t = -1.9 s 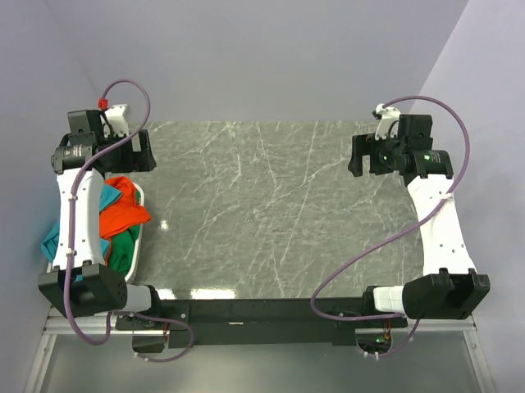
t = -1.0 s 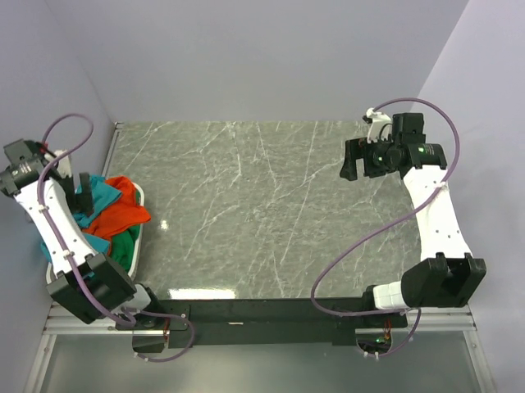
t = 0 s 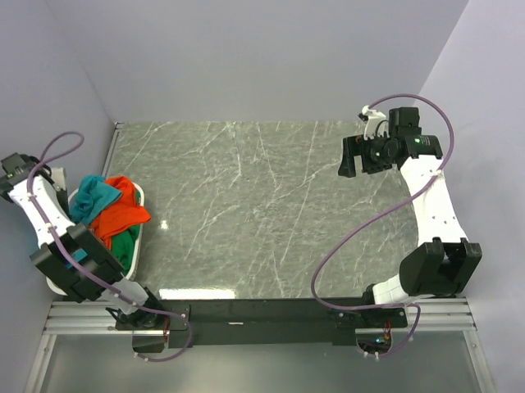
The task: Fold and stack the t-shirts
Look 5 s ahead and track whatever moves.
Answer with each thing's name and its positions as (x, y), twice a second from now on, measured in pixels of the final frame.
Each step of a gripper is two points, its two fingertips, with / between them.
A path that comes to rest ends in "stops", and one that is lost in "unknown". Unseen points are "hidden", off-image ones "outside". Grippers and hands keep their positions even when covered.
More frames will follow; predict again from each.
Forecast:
teal t-shirt: (80, 217) (85, 171) (229, 145) (271, 199) (271, 201) (271, 201) (271, 201) (272, 214) (276, 232) (277, 237) (277, 237)
robot's left gripper: (63, 231)/(63, 231) (68, 146)/(68, 146) (206, 118)/(206, 118) (221, 144)/(238, 161) (208, 192)/(222, 208) (225, 206)/(239, 221) (232, 217)/(232, 217) (189, 196)/(189, 196) (180, 220)/(180, 220) (184, 214)/(184, 214) (186, 215)/(186, 215)
robot's right gripper: (339, 172)/(363, 168) (344, 159)/(368, 154) (376, 158)/(400, 158) (368, 180)/(391, 181) (319, 205)/(335, 203) (296, 221)/(311, 218) (301, 222)/(301, 222) (327, 217)/(327, 217) (339, 248)/(341, 247) (319, 188)/(324, 187) (277, 189)/(286, 184)

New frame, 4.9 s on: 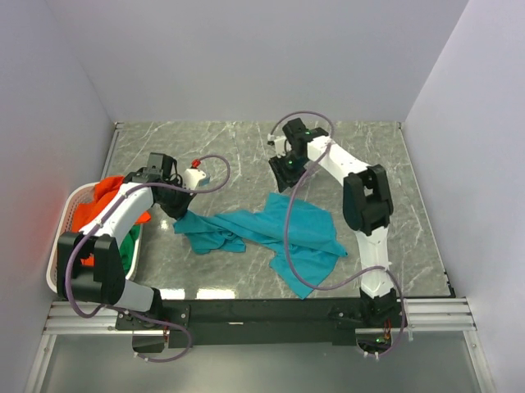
teal t-shirt: (277, 237) (277, 237) (281, 222) (285, 207) (284, 204) (274, 214) (272, 216) (272, 216) (274, 222) (274, 230) (274, 232)
robot's left gripper: (186, 215)/(186, 215) (186, 216)/(186, 216) (188, 217)/(188, 217) (192, 182)/(192, 182) (181, 222)/(185, 237) (194, 186)/(202, 194) (212, 171)/(222, 174) (231, 176)/(233, 177) (206, 174)/(206, 174) (188, 234)/(191, 244) (204, 214)/(210, 220)
robot's right gripper: (280, 191)/(290, 187) (265, 194)/(277, 187) (270, 201)/(275, 198) (307, 173)/(307, 173) (344, 183)/(344, 183) (343, 208)/(343, 208) (343, 208)/(343, 208) (345, 206)/(345, 206) (358, 209)/(358, 209) (355, 236)/(355, 236) (353, 236)/(353, 236)

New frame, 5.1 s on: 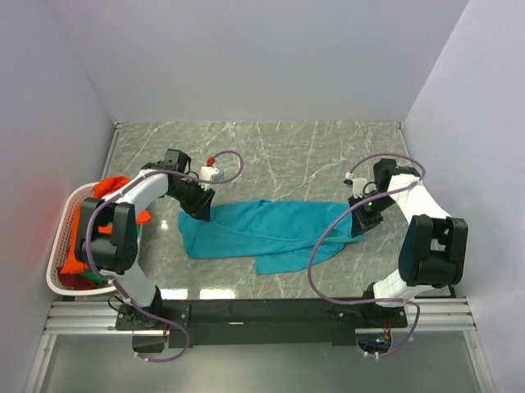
teal t-shirt: (274, 232) (274, 232) (274, 230) (284, 191) (288, 190) (290, 202) (289, 218) (276, 244) (277, 219) (279, 195) (279, 195)
robot's left gripper: (205, 214)/(210, 219) (208, 219)/(212, 223) (208, 218)/(208, 218) (190, 136)/(190, 136) (165, 107)/(165, 107) (124, 121)/(124, 121) (156, 137)/(156, 137) (191, 173)/(191, 173) (196, 153)/(196, 153) (177, 146)/(192, 152) (189, 190)/(196, 195)
robot's right gripper: (353, 236)/(353, 236) (353, 234)/(353, 234) (353, 225)/(353, 225) (369, 137)/(369, 137) (409, 94)/(409, 94) outside (435, 104)/(435, 104) (349, 154)/(349, 154) (339, 130)/(339, 130) (331, 131)/(350, 121) (339, 182)/(344, 180)

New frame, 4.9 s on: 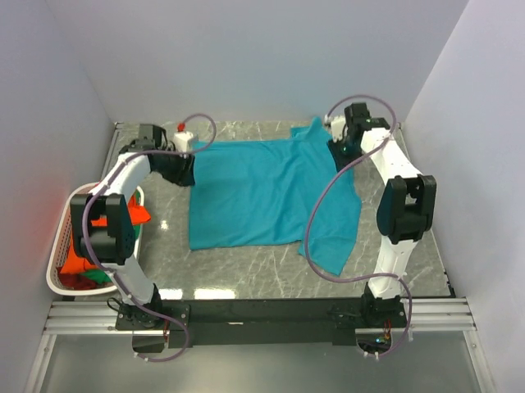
teal t-shirt: (279, 195) (279, 195) (277, 202) (276, 209) (283, 221) stops
robot's left gripper: (186, 179)/(195, 183) (190, 231)/(194, 234) (180, 246)/(183, 248) (193, 217)/(198, 220) (195, 234)/(200, 236) (203, 169)/(212, 174) (210, 151)/(220, 154) (210, 156)/(221, 158) (209, 157)/(221, 159) (211, 154)/(221, 156) (215, 155)/(217, 155)
robot's right gripper: (338, 173)/(345, 170) (344, 224)/(347, 222) (344, 238)/(348, 236) (343, 218)/(346, 216) (355, 250)/(360, 246) (352, 154)/(366, 150) (347, 147)/(360, 146) (335, 146)/(349, 147) (334, 145)/(334, 145) stops

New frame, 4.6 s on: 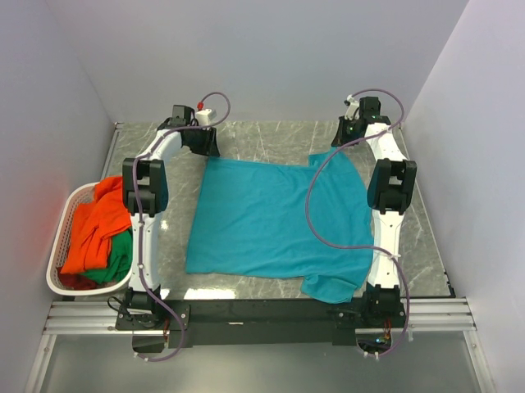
teal t-shirt: (284, 223) (283, 222) (283, 222) (282, 218) (281, 219) (280, 223) (280, 227) (279, 230) (277, 232) stops
robot's left gripper: (212, 154)/(220, 156) (215, 155)/(217, 155) (214, 152)/(214, 152) (209, 148)/(209, 148) (203, 150)/(203, 150) (197, 161)/(197, 161) (195, 168)/(195, 168) (194, 179)/(194, 179) (190, 184)/(190, 184) (189, 190)/(189, 190) (192, 200)/(192, 200)
robot's right gripper: (332, 145)/(332, 145) (332, 144)/(332, 144) (332, 143)/(332, 143) (334, 132)/(334, 132) (332, 142)/(332, 142) (335, 146)/(335, 146) (335, 169)/(335, 169) (329, 193)/(329, 193) (329, 195)/(329, 195) (330, 194)/(330, 194) (330, 200)/(330, 200)

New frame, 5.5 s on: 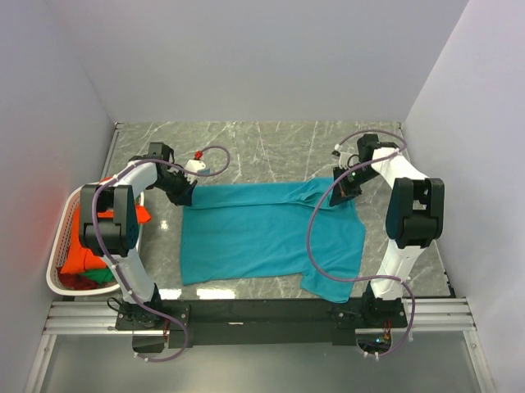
robot's left gripper: (192, 204)/(192, 204) (191, 208)/(192, 210) (181, 183)/(189, 190) (181, 183)/(190, 187) (187, 187)/(188, 187) (187, 186)/(187, 186) (179, 185)/(185, 187) (196, 192)/(200, 193) (196, 194)/(200, 196) (196, 196)/(200, 198) (197, 199)/(201, 201)
robot's right gripper: (330, 205)/(330, 205) (328, 210)/(330, 210) (336, 179)/(343, 179) (335, 183)/(347, 186) (341, 188)/(342, 188) (348, 191)/(348, 191) (344, 184)/(351, 185) (318, 192)/(321, 192) (308, 209)/(311, 208) (307, 214)/(312, 213) (334, 194)/(335, 194)

